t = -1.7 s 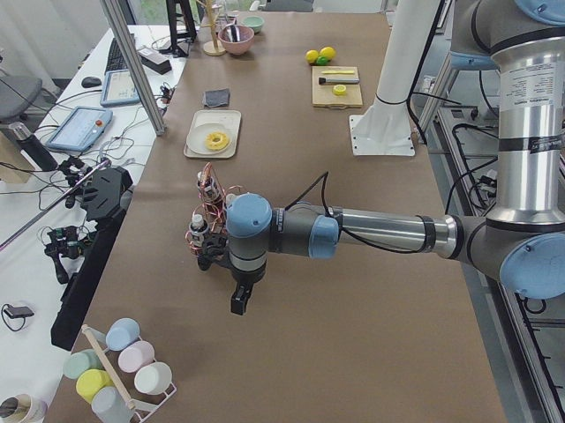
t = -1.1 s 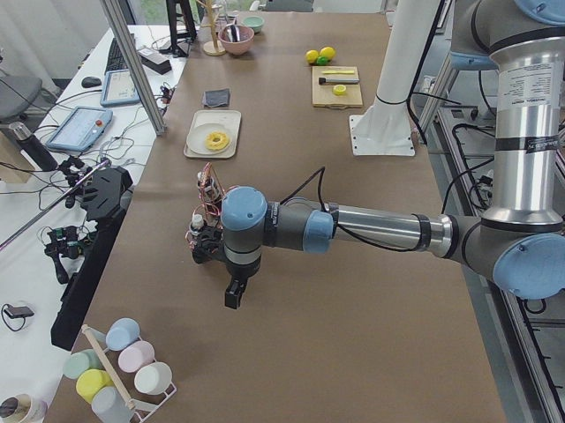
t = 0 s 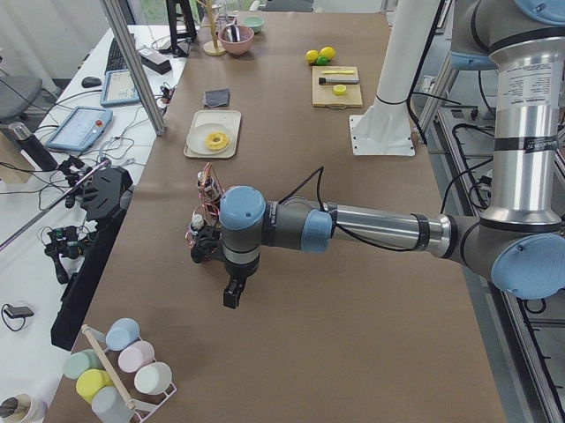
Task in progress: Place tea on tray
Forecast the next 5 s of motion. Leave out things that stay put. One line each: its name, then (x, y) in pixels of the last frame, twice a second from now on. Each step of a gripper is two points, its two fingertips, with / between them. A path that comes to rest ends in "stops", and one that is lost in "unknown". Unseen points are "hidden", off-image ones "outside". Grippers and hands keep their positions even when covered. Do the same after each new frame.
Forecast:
robot's left gripper: (235, 303)/(248, 273) (234, 304)/(248, 274) (233, 303)/(246, 273) (234, 303)/(247, 273) (234, 304)/(247, 274) (232, 290)/(247, 262) (222, 232)/(239, 210) (228, 214)/(244, 193) (233, 213)/(244, 190) (230, 208)/(240, 187) (227, 209)/(236, 190)

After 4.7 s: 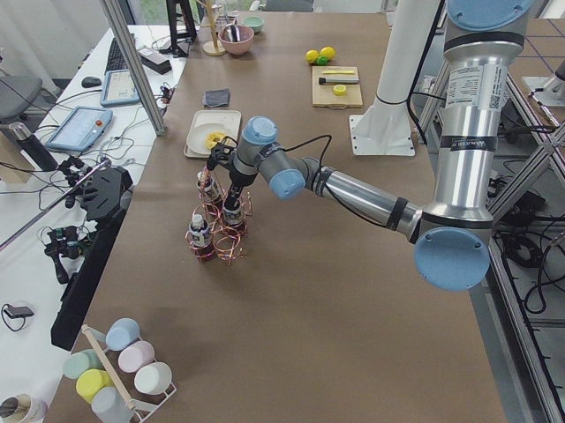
dark tea bottle with white cap: (234, 217) (234, 214) (235, 212) (231, 203) (226, 191) (236, 174) (253, 155) (269, 137) (273, 120) (276, 116) (279, 117)
robot's left gripper: (229, 207)/(238, 186) (228, 208)/(235, 193) (231, 202)/(235, 194) (228, 196)/(231, 188) (218, 179)/(223, 172) (226, 161)/(231, 153) (253, 146)/(256, 139) (263, 122)/(266, 115) (266, 100)/(268, 95) (276, 94)/(277, 89) (279, 99)/(280, 94)

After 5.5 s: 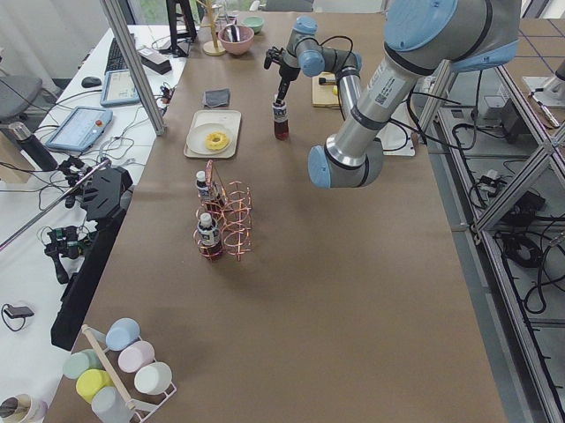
robot's left gripper: (278, 104)/(279, 99) (276, 105)/(279, 94) (271, 96)/(277, 82) (262, 113)/(268, 98) (252, 131)/(258, 115) (241, 176)/(248, 159) (242, 233)/(253, 213) (239, 284)/(253, 257) (251, 301)/(263, 272) (253, 306)/(264, 276) (253, 308)/(264, 278)
robot's right gripper: outside outside outside outside outside (255, 1)/outside (253, 17)/(255, 11) (253, 36)/(255, 29) (262, 57)/(265, 48) (276, 79)/(277, 68) (278, 90)/(279, 78)

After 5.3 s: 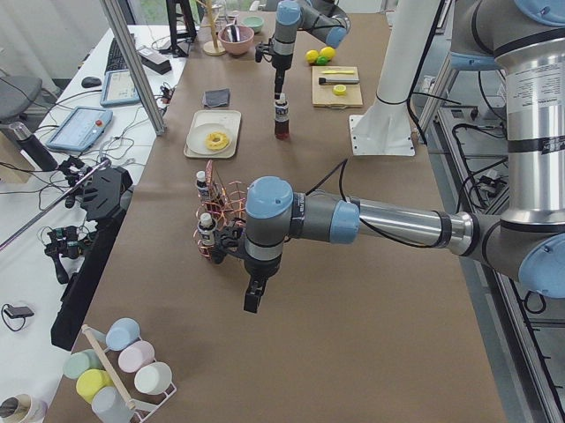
dark tea bottle with white cap: (281, 117) (281, 117) (281, 117) (279, 114) (278, 110) (275, 106) (264, 99) (245, 97) (226, 94) (220, 95) (219, 98)
robot's right gripper: (274, 96)/(276, 84) (272, 99)/(274, 88) (272, 100)/(274, 89) (273, 99)/(274, 93) (274, 97)/(275, 92) (266, 85)/(266, 81) (242, 73)/(244, 69) (215, 69)/(217, 65) (208, 72)/(210, 68) (204, 75)/(206, 72) (204, 77)/(206, 73)

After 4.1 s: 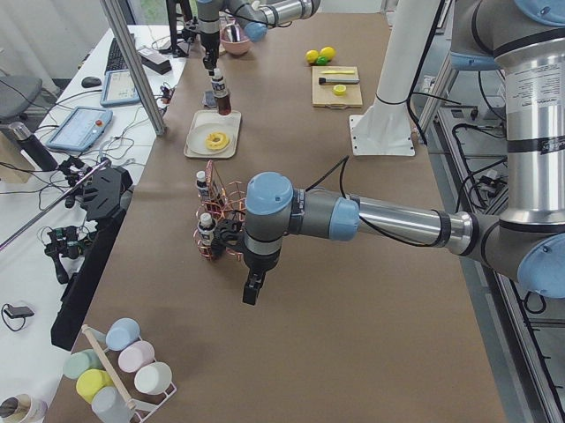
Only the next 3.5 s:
robot's right gripper: (207, 73)/(209, 69) (204, 76)/(206, 72) (204, 78)/(207, 74) (205, 79)/(207, 75) (204, 80)/(208, 72) (203, 70)/(209, 59) (236, 48)/(240, 37) (255, 32)/(254, 19)

